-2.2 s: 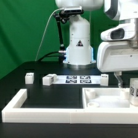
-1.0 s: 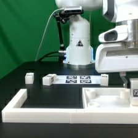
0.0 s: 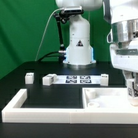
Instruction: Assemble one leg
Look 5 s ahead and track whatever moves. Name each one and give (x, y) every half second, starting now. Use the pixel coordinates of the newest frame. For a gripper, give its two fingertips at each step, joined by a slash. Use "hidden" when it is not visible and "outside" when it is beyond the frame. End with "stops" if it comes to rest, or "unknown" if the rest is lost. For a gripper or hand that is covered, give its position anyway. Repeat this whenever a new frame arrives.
gripper: (130, 87)/(136, 89) (130, 86)/outside (126, 87)/outside (125, 90)/outside (122, 91)/outside (128, 91)/outside (128, 92)/outside (131, 92)/(137, 93) (134, 91)/(136, 93) (133, 90)/(137, 94) (129, 90)/outside

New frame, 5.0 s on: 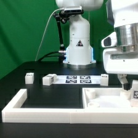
gripper: (129, 90)/outside (126, 90)/outside (128, 91)/outside (130, 91)/outside (129, 91)/(137, 91) (134, 90)/(137, 92) (135, 89)/(137, 93) (130, 89)/outside (125, 91)/outside (124, 91)/outside (131, 91)/outside

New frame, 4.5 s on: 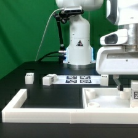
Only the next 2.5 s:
gripper: (124, 91)/outside (131, 91)/outside (131, 91)/outside (135, 91)/(137, 93) (135, 91)/(134, 93) (135, 87)/outside

